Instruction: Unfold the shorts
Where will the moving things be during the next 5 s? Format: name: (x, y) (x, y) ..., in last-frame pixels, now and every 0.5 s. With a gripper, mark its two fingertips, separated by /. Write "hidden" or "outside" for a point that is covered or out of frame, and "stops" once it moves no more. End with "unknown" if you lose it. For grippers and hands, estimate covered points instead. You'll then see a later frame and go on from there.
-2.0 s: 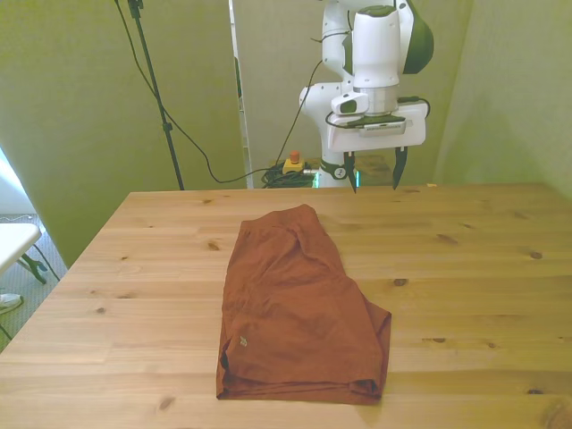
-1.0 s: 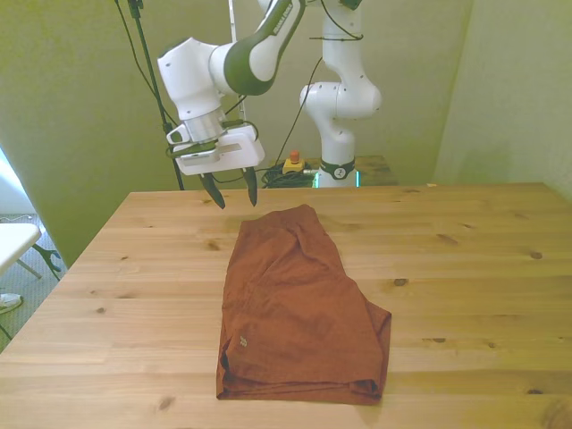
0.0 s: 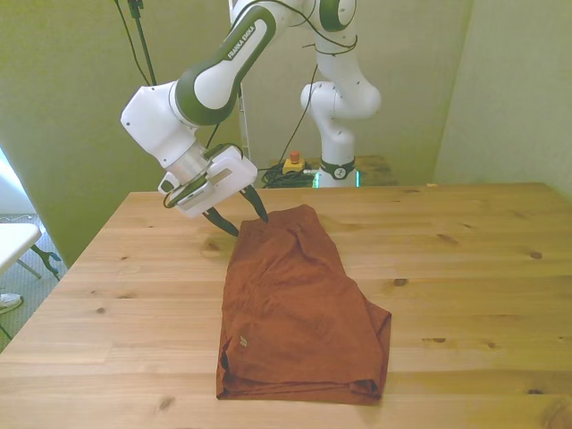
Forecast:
rust-brown shorts: (299, 315) (299, 315) (299, 315) (300, 315) (302, 313) (306, 310) stops
gripper: (238, 231)/(264, 218) (238, 227)/(259, 216) (244, 227)/(254, 222) (255, 216)/(256, 216) (303, 185)/(303, 185) (365, 182)/(365, 182) (374, 192)/(382, 185) (330, 222)/(359, 212) (294, 286)/(343, 295) (267, 297)/(310, 319) (272, 311)/(317, 333)

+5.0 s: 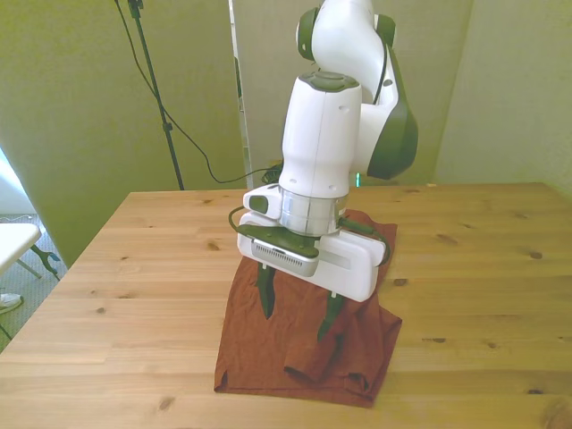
rust-brown shorts: (310, 309) (310, 309) (310, 309) (310, 309) (310, 309) (311, 309) (330, 315) (342, 321) (352, 326) stops
gripper: (272, 311)/(317, 333) (277, 321)/(323, 340) (275, 328)/(321, 346) (286, 334)/(314, 343) (296, 339)/(302, 341) (338, 321)/(338, 321) (442, 313)/(442, 313) (496, 346)/(496, 346) (499, 339)/(518, 339) (416, 271)/(462, 275) (384, 214)/(437, 215)

